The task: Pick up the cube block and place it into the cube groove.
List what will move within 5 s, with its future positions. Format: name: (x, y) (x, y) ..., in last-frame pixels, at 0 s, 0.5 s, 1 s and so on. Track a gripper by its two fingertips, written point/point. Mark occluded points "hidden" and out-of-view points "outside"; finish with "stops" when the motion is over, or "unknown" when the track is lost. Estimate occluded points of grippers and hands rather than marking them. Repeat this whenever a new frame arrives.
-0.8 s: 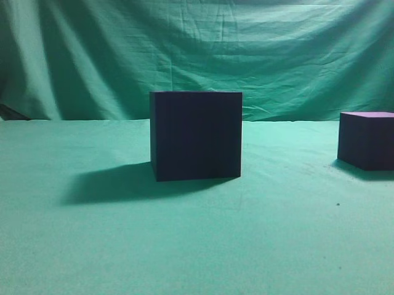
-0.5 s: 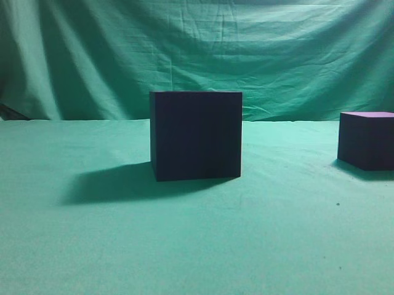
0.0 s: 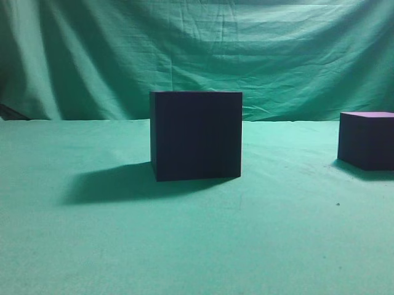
small purple cube: (371, 141) (371, 141) (371, 141) (371, 141) (371, 141) (371, 141) (371, 141) (345, 86) (248, 31) (192, 39) (197, 68)
black robot gripper: outside outside outside outside outside (348, 88)/(393, 88) (346, 121)/(393, 119) (318, 82)/(370, 79) (218, 26)/(278, 22) (160, 29)/(223, 27) (164, 57)/(225, 55)

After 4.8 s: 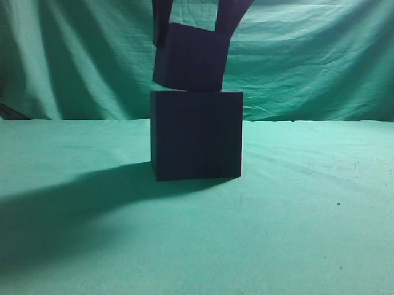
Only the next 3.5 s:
small purple cube: (191, 58) (206, 82) (215, 96) hidden hidden hidden hidden hidden
large dark box with cube groove: (196, 135) (203, 136) (208, 137) stops
black robot gripper: (159, 45)/(220, 45) (171, 73)/(231, 70) (174, 60)/(232, 58) (164, 1)/(221, 6) outside outside outside outside

